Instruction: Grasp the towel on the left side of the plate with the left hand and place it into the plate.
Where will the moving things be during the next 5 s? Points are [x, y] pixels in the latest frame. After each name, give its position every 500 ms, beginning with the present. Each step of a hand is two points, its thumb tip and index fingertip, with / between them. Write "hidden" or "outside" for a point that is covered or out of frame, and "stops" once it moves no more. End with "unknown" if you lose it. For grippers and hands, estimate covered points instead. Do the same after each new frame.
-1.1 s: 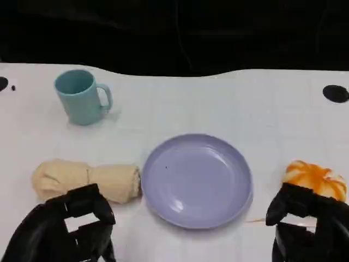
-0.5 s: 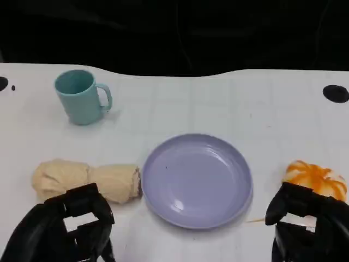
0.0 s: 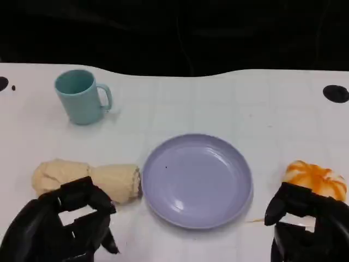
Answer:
rolled beige towel: [86, 182] [86, 182] [86, 182] [86, 182] [83, 184] [115, 166] [146, 157] [174, 180] [187, 175] [189, 167] [189, 168]
left black robot hand: [118, 253]/[114, 212] [109, 219]/[113, 160] [92, 213]/[105, 136] [88, 207]/[107, 145] [86, 205]/[103, 166] [119, 188]/[128, 135] [151, 178]/[156, 117] [178, 198]/[192, 154] [186, 199]/[210, 141] [170, 185]/[185, 116] [140, 202]/[143, 149]
right black robot hand: [275, 261]/[267, 224] [270, 261]/[262, 223] [270, 261]/[262, 223] [270, 261]/[262, 223] [270, 261]/[262, 224] [271, 261]/[262, 224] [270, 261]/[262, 225] [266, 261]/[258, 226] [267, 261]/[259, 225] stops

